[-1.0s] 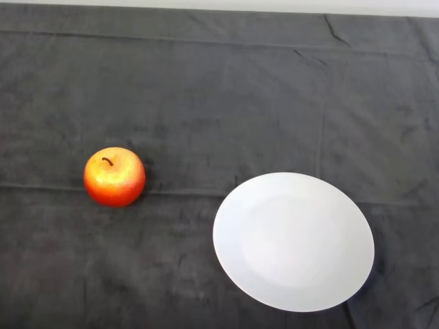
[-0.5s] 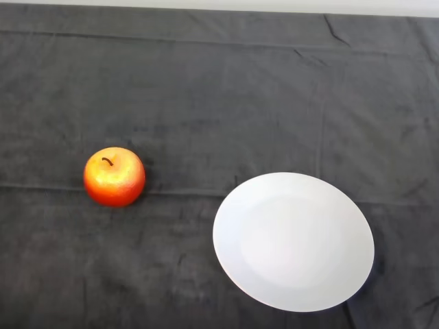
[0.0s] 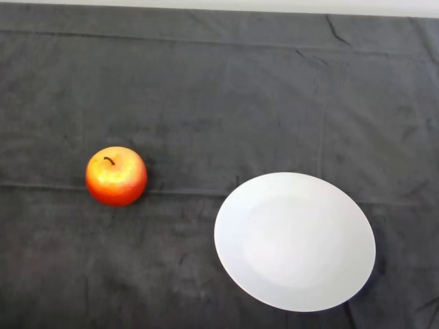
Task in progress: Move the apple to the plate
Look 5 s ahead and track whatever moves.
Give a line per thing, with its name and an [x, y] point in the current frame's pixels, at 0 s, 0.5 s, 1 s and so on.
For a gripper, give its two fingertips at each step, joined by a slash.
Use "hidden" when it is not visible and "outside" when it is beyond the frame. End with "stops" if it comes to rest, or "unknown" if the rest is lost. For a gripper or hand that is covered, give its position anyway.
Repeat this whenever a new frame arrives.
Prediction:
red-yellow apple: [114, 177] [114, 177] [114, 177] [114, 177] [114, 177] [114, 177] [114, 177] [118, 176] [112, 170] [135, 156] [169, 136]
black three-fingered gripper: outside outside outside [24, 163]/[0, 72] [86, 180]/[0, 77] [117, 193]/[48, 75] [139, 206]/[87, 85] [146, 223]/[114, 108] [142, 196]/[141, 136] [162, 187]/[163, 125] [192, 178]/[202, 106]

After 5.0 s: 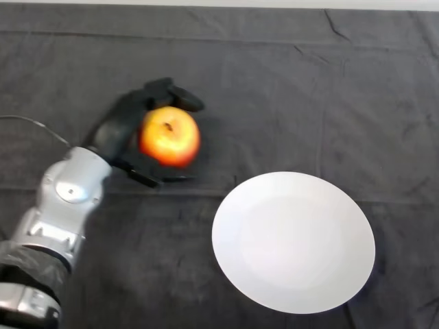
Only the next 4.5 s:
red-yellow apple: [169, 136] [228, 157] [259, 195] [275, 213] [273, 210] stops
black three-fingered gripper: [192, 178]/[202, 106] [246, 199]/[266, 128] [273, 239]/[300, 170] [287, 259]/[321, 190] [281, 270]/[307, 142] [222, 241]/[240, 106] [175, 199]/[169, 40] [104, 182]/[54, 29] [36, 167]/[0, 38] outside

